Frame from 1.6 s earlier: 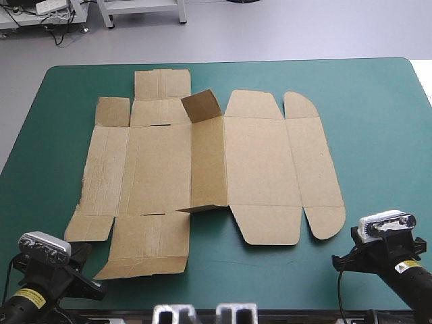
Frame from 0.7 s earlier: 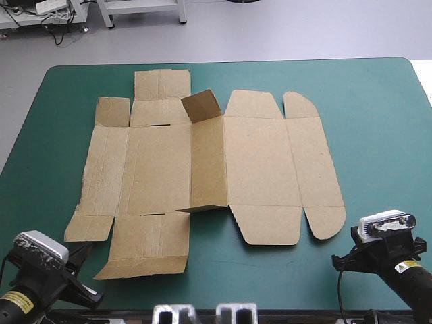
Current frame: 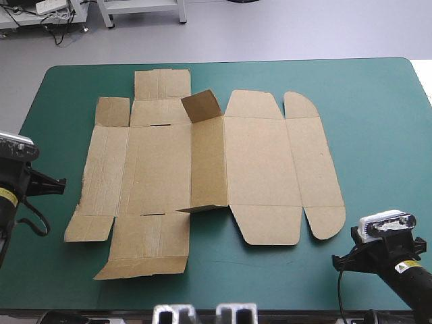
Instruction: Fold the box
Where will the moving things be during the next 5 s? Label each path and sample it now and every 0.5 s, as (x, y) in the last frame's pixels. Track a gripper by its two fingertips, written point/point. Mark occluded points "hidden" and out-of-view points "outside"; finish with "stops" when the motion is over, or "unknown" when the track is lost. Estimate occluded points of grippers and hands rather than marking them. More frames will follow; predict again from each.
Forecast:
brown cardboard box: (203, 171) (203, 171) (203, 171) (203, 171) (203, 171) (204, 171) (206, 171) (209, 170) (232, 166) stops
left gripper: (22, 159)/(26, 161) (36, 164)/(39, 166) (50, 168)/(51, 172) (64, 178)/(63, 183) (80, 182)/(76, 188) (92, 182)/(86, 188) (102, 183)/(93, 191) (112, 184)/(102, 193) (130, 182)/(120, 193) (132, 183)/(123, 193) (129, 185)/(127, 188)

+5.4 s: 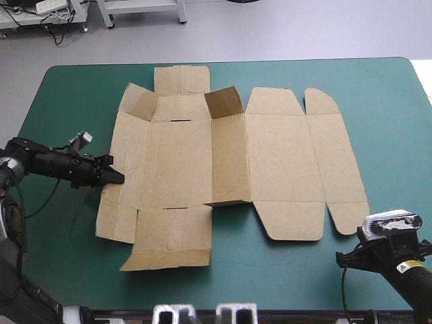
brown cardboard box: (227, 167) (239, 164) (249, 177) (243, 199) (243, 200) (243, 200) (241, 199) (238, 200) (235, 200) stops
left gripper: (124, 179)/(122, 182) (134, 154)/(131, 157) (182, 134)/(179, 137) (208, 137)/(205, 140) (204, 139)/(202, 142) (202, 139)/(200, 141) (203, 138)/(200, 141) (204, 139)/(201, 141) (206, 139)/(203, 142) (211, 142)/(209, 144) (210, 141)/(208, 144)
right gripper: (358, 230)/(362, 228) (358, 230)/(362, 228) (359, 229)/(363, 227) (386, 199)/(390, 197) (354, 116)/(355, 112) (330, 91)/(330, 87) (319, 106)/(320, 102) (314, 125)/(315, 121) (311, 143)/(312, 139) (314, 158)/(315, 155) (297, 159)/(301, 155)

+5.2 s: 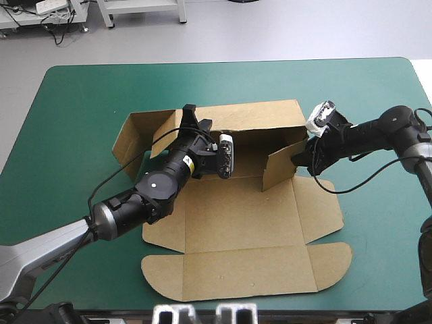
brown cardboard box: (233, 202) (237, 201) (243, 201) (245, 202) (254, 206) (246, 209) (238, 212) (231, 212) (227, 205) stops
left gripper: (210, 141)/(207, 144) (211, 142)/(208, 144) (212, 141)/(208, 139) (220, 143)/(215, 133) (217, 144)/(214, 133) (160, 134)/(154, 126) (103, 124)/(94, 119) (74, 124)/(67, 123) (98, 142)/(100, 146) (100, 141)/(102, 145) (80, 141)/(82, 144)
right gripper: (291, 159)/(296, 155) (289, 144)/(302, 134) (288, 127)/(298, 122) (289, 127)/(296, 124) (289, 128)/(295, 125) (285, 130)/(291, 128) (282, 133)/(287, 131) (278, 135)/(284, 133) (274, 135)/(280, 134) (280, 126)/(292, 125) (291, 105)/(311, 105)

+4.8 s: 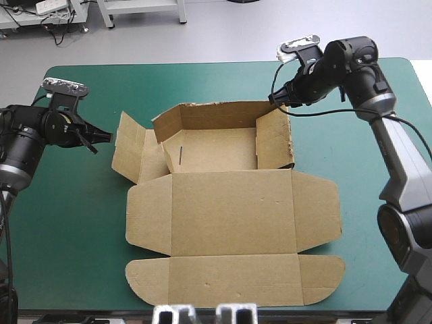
brown cardboard box: (227, 205) (227, 205) (231, 206) (242, 190) (226, 113) (212, 113) (220, 116) (233, 118) (237, 119) (236, 118) (240, 116)
left gripper: (92, 139)/(94, 142) (60, 144)/(61, 147) (59, 143)/(60, 147) (57, 129)/(58, 133) (55, 103)/(57, 107) (46, 84)/(47, 88) (73, 58)/(75, 62) (111, 48)/(112, 52) (135, 53)/(136, 57) (140, 53)/(140, 58) (148, 61)/(148, 66)
right gripper: (286, 105)/(306, 104) (300, 106)/(322, 107) (283, 142)/(299, 138) (284, 124)/(290, 122) (313, 48)/(319, 47) (320, 28)/(326, 29) (322, 29)/(328, 30) (322, 33)/(328, 34) (312, 43)/(318, 43) (298, 43)/(305, 43) (298, 43)/(304, 43)

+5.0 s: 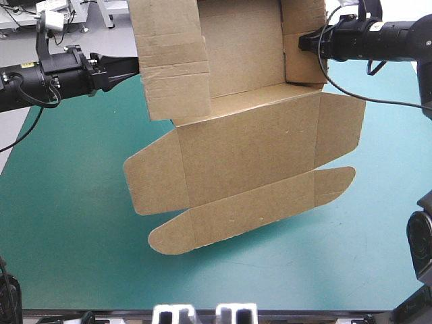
brown cardboard box: (240, 116) (241, 116) (236, 120) (225, 125) (219, 147) (230, 193) (228, 212) stops
left gripper: (148, 61)/(149, 66) (149, 65)/(150, 71) (150, 71)/(151, 77) (152, 80)/(150, 85) (146, 95)/(142, 98) (165, 128)/(159, 130) (173, 142)/(168, 143) (173, 149)/(167, 149) (180, 151)/(158, 152) (181, 117)/(156, 119) (154, 107)/(138, 112)
right gripper: (298, 43)/(304, 43) (300, 45)/(306, 45) (288, 49)/(294, 49) (271, 59)/(277, 58) (267, 82)/(273, 81) (278, 124)/(284, 123) (276, 152)/(282, 150) (270, 163)/(276, 161) (272, 152)/(287, 147) (273, 133)/(294, 128) (280, 125)/(300, 122)

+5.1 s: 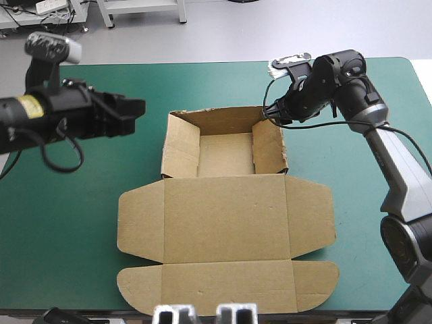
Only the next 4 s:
brown cardboard box: (227, 215) (227, 215) (260, 210) (330, 196) (350, 193) stops
left gripper: (144, 106)/(132, 112) (94, 210)/(107, 218) (83, 234)/(101, 242) (81, 238)/(99, 247) (54, 228)/(75, 235) (49, 226)/(56, 229) (75, 243)/(80, 246) (101, 259)/(106, 262) (102, 260)/(107, 263)
right gripper: (282, 124)/(302, 121) (275, 140)/(292, 136) (296, 130)/(306, 127) (383, 126)/(389, 125) (406, 129)/(425, 128) (399, 136)/(417, 139) (376, 189)/(387, 190) (355, 240)/(359, 237) (356, 240)/(360, 238)

